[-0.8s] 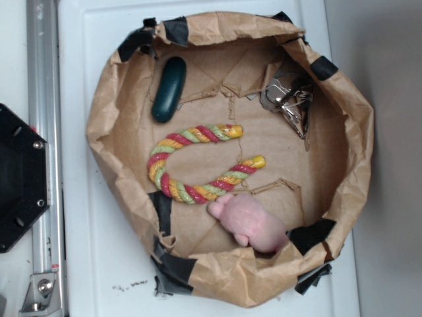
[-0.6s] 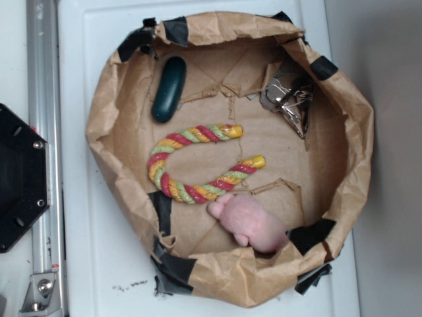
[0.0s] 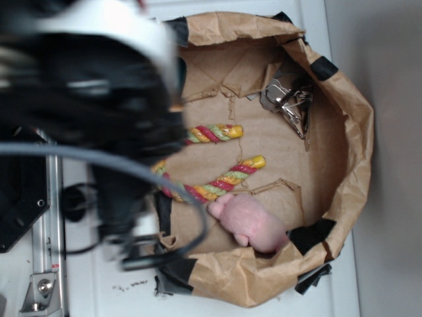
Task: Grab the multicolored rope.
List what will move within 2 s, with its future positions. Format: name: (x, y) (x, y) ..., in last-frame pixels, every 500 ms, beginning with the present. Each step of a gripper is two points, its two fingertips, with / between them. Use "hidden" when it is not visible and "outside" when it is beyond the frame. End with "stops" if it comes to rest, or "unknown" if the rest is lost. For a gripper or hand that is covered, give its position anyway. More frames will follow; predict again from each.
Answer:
black robot gripper: (119, 142)/(119, 89) (158, 167)/(162, 116) (190, 183)/(196, 133) (209, 182)/(214, 139) (214, 172)/(218, 151)

